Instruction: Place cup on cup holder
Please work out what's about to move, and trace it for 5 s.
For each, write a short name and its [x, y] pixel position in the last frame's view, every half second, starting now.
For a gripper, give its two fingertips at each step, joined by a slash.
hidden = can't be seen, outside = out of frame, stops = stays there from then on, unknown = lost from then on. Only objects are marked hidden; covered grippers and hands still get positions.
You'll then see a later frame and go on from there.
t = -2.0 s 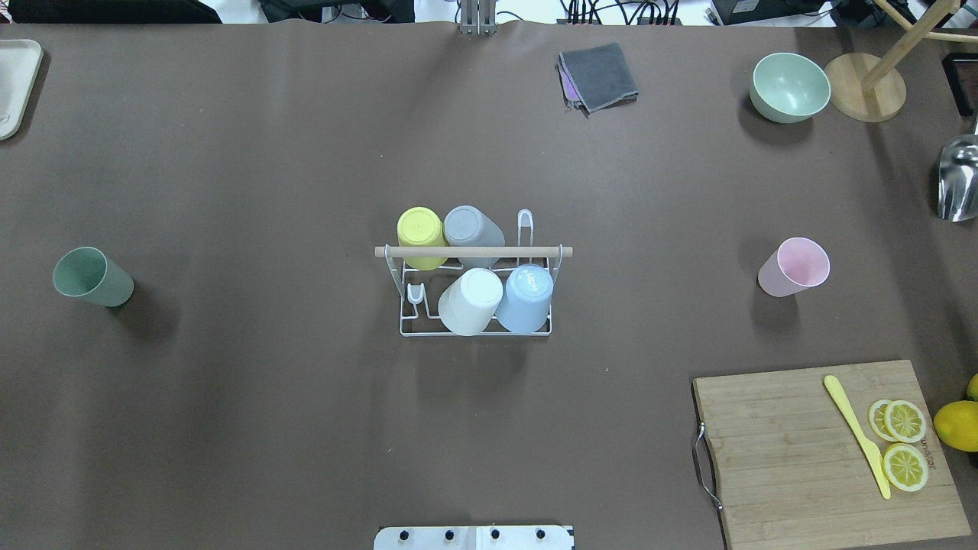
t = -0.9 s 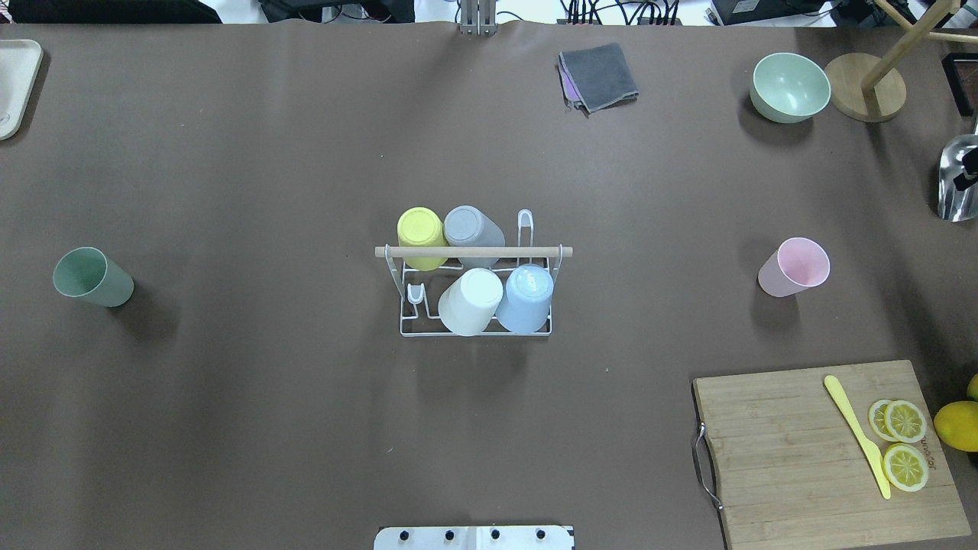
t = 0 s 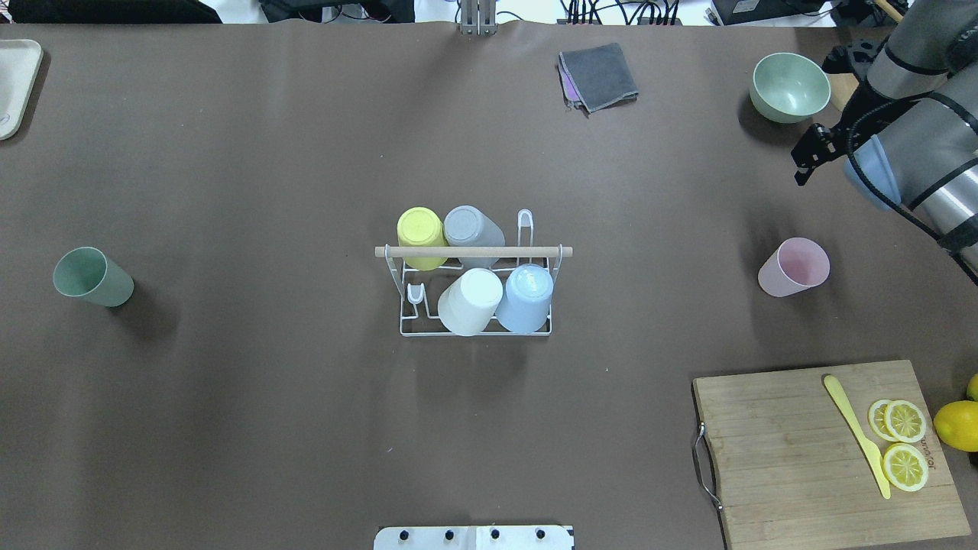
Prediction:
robot's left gripper: outside outside outside outside outside outside outside outside outside/[16, 80] [47, 153]/[110, 138] [62, 215]/[125, 208]
robot's right gripper: [801, 180]/[856, 176] [766, 203]/[821, 199] [749, 220]/[800, 214] [751, 228]/[801, 222] [755, 233]/[808, 227] [759, 245]/[811, 238] [759, 253]/[810, 247] [758, 263]/[808, 258] [760, 272]/[809, 267] [760, 280]/[806, 275] [762, 281]/[799, 277]

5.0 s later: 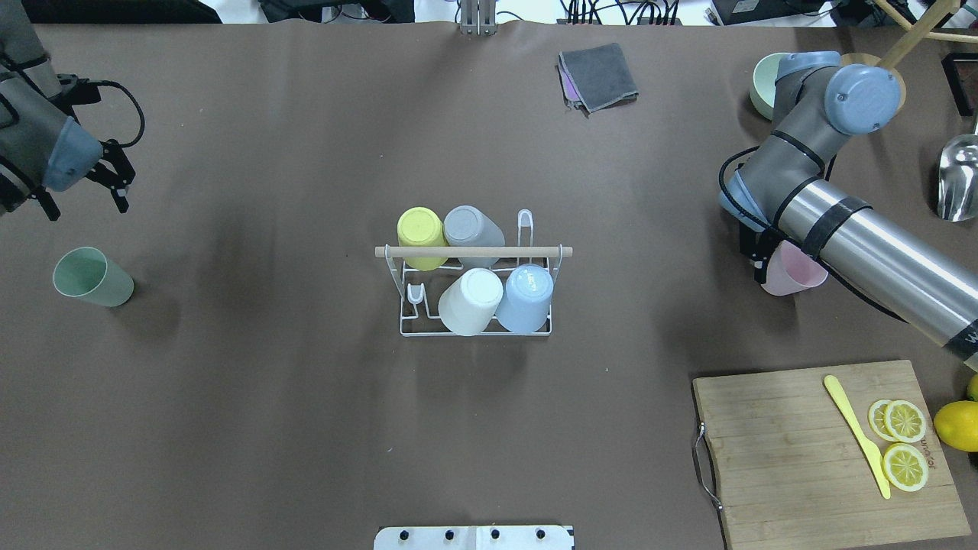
pink cup: [793, 267] [800, 225] [776, 185] [743, 153] [715, 120] [714, 71] [693, 54] [644, 78] [577, 118] [538, 162] [523, 188]
green cup: [93, 277] [93, 277] [93, 277] [93, 277] [94, 277] [98, 281] [99, 265] [104, 218] [117, 149] [130, 63] [137, 8]
robot's left gripper: [62, 218]/[125, 211] [60, 239]/[123, 234] [62, 246]/[123, 242] [73, 259]/[133, 255] [69, 277]/[128, 273] [87, 286]/[131, 281] [96, 281]/[138, 276] [89, 226]/[130, 218] [110, 153]/[146, 143] [125, 59]/[156, 45] outside
robot's right gripper: [762, 279]/[799, 276] [770, 237]/[805, 233] [748, 197]/[775, 194] [702, 161]/[715, 165] [685, 115]/[680, 127] [696, 52]/[673, 61] [690, 37]/[663, 22] [640, 88]/[621, 53] [571, 135]/[553, 93] [530, 182]/[512, 138] [518, 207]/[500, 164]

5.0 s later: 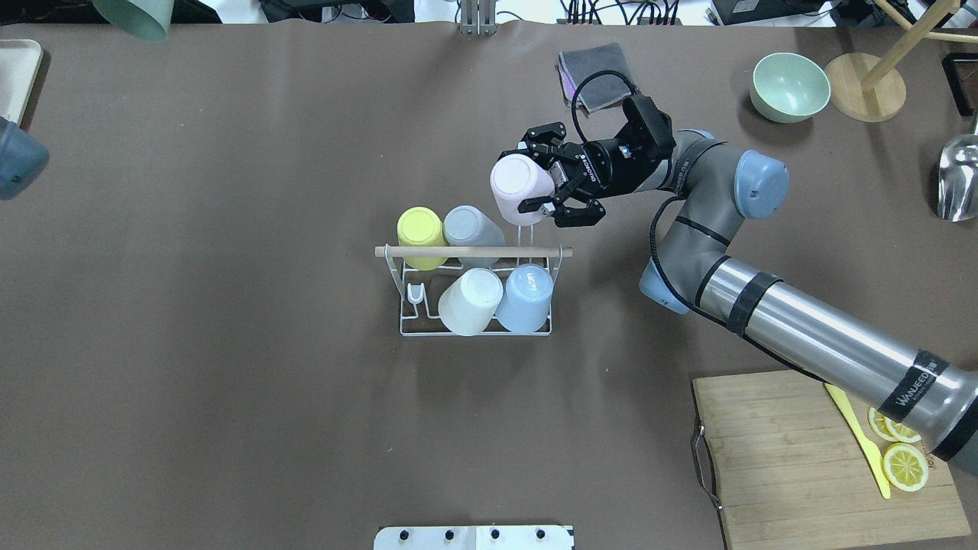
pink cup: [523, 189] [524, 201] [527, 230] stops
green cup: [138, 5] [182, 19] [207, 33] [297, 146] [375, 225] [387, 231] [400, 237] [406, 243] [400, 247] [394, 250] [400, 269]
robot's left gripper: outside [175, 1]/outside [191, 13]/[212, 22] [285, 128]/[308, 149] [366, 209]/[394, 233] [380, 222]/[412, 245] [387, 222]/[420, 243] [390, 223]/[423, 244] [390, 225]/[423, 246] [378, 223]/[425, 256] [378, 223]/[425, 255]
robot's right gripper: [518, 208]/[500, 165] [519, 216]/[501, 173] [528, 210]/[502, 150] [548, 168]/[523, 108] [600, 87]/[572, 57] [633, 29]/[609, 49] [631, 39]/[629, 94] [622, 129]/[650, 180] [648, 201]/[695, 237] [715, 229]/[774, 238] [772, 223]/[827, 222]

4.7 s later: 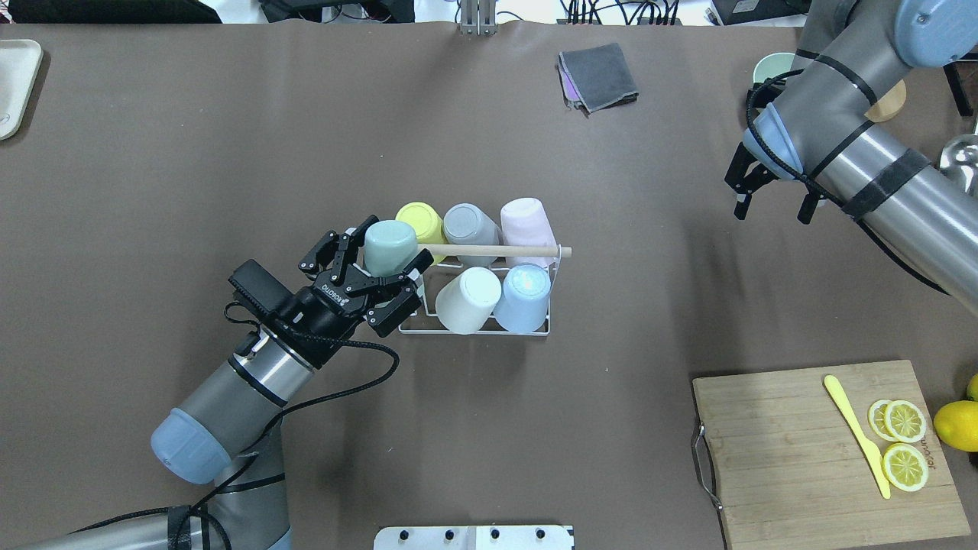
green cup: [391, 252] [408, 286] [416, 299] stops
robot's left gripper: [378, 223]/[425, 256] [378, 221]/[425, 254] [340, 156]/[391, 186] [250, 46]/[309, 69] outside [12, 34]/[76, 39] outside outside outside outside outside
robot's right gripper: [741, 219]/[800, 222] [800, 239]/[852, 235] [844, 256]/[892, 249] [901, 246]/[953, 237] [963, 219]/outside outside outside [966, 187]/outside stops

